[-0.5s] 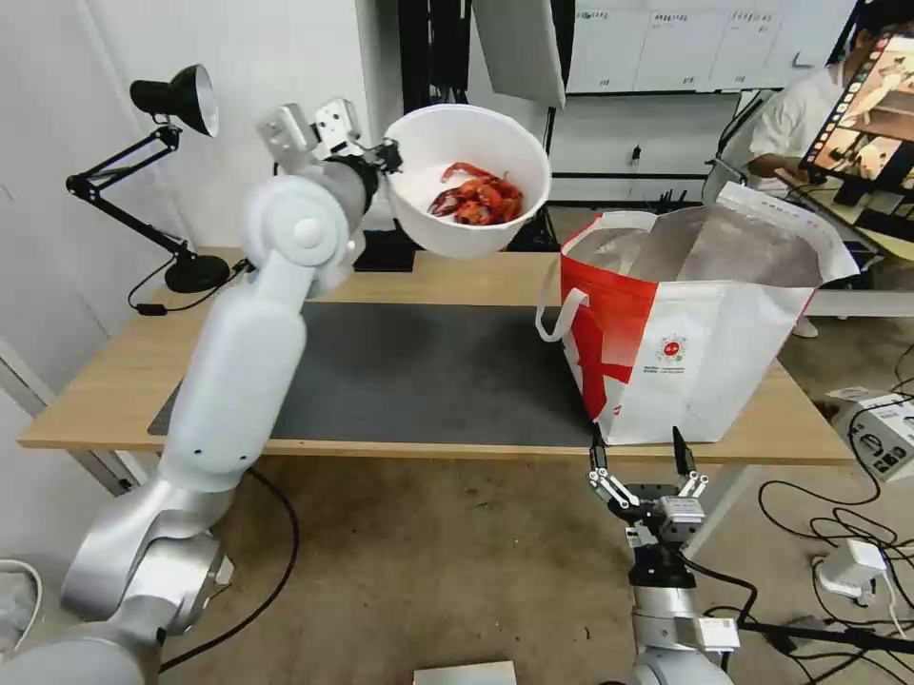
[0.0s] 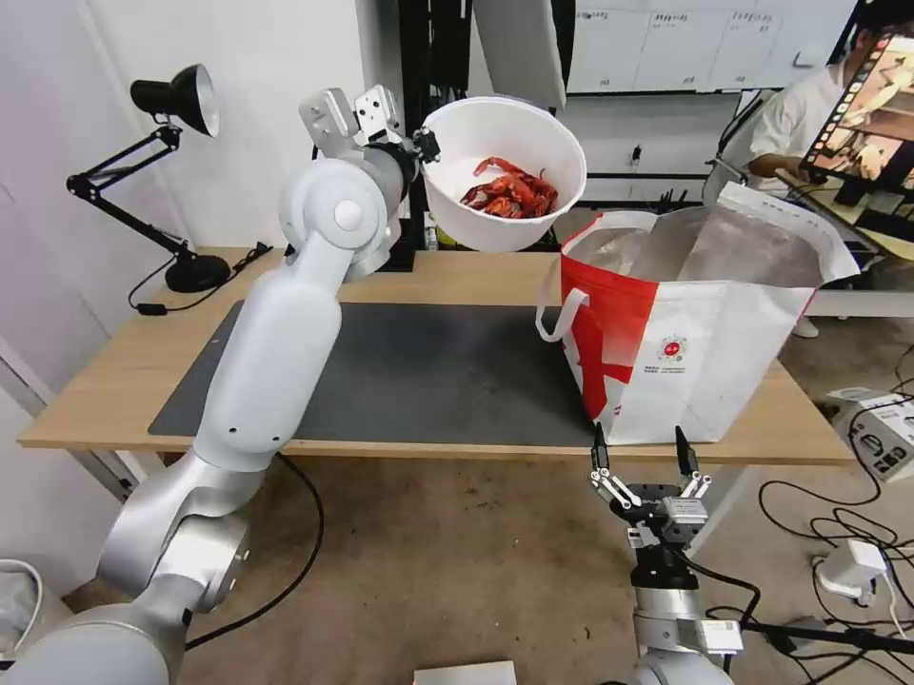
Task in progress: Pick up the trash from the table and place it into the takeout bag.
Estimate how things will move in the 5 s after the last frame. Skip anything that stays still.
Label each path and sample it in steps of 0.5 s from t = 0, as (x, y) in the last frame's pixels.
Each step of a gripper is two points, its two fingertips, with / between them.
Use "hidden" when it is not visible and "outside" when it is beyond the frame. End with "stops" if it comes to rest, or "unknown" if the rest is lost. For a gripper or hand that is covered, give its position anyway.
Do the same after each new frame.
white plastic bowl with crayfish shells: (504, 173) (528, 170) (552, 167) (576, 164) (613, 167) (634, 181) (647, 193) (653, 205) (659, 217) (644, 241) (634, 293)
robot's left gripper: (431, 132)/(431, 132) (468, 125)/(468, 125) (476, 124)/(476, 124) (499, 120)/(499, 120) (536, 120)/(536, 120) (561, 135)/(561, 134) (577, 145)/(578, 145) (588, 163)/(588, 163) (591, 173)/(592, 173) (590, 181)/(609, 178) (586, 249)/(644, 241)

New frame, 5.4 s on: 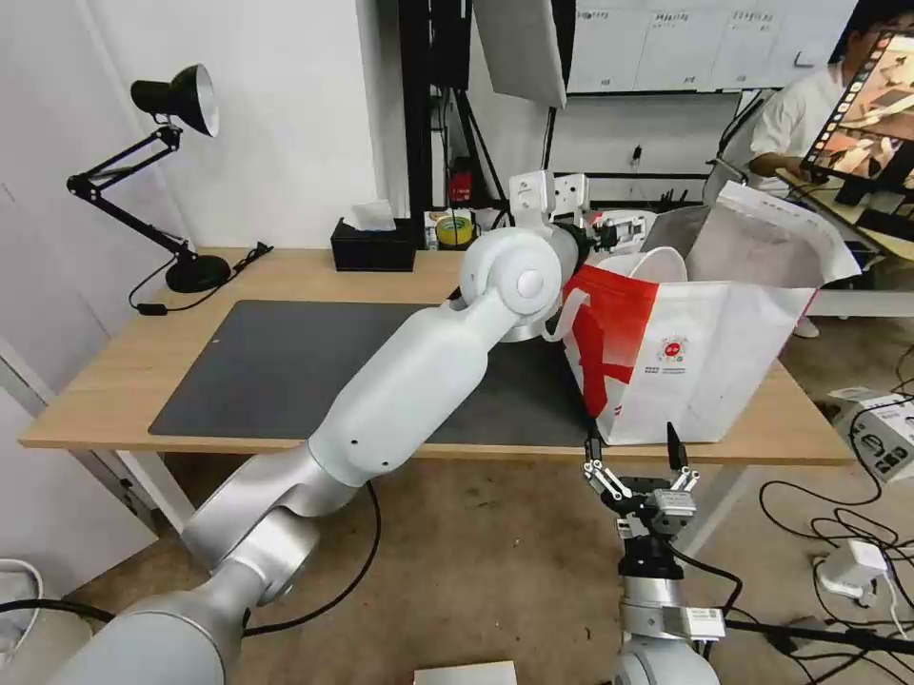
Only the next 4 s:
robot's left gripper: (571, 232)/(643, 221) (566, 188)/(640, 178) (483, 141)/(552, 137) (401, 156)/(466, 153) (344, 205)/(405, 199) (311, 268)/(369, 261) (270, 305)/(330, 296) (254, 347)/(317, 339) (245, 378)/(310, 370)
robot's right gripper: (667, 427)/(594, 421) (668, 426)/(594, 421) (665, 425)/(591, 421) (652, 423)/(579, 421) (644, 424)/(573, 422) (647, 426)/(575, 425) (646, 428)/(574, 427) (655, 431)/(582, 430) (660, 431)/(587, 430)

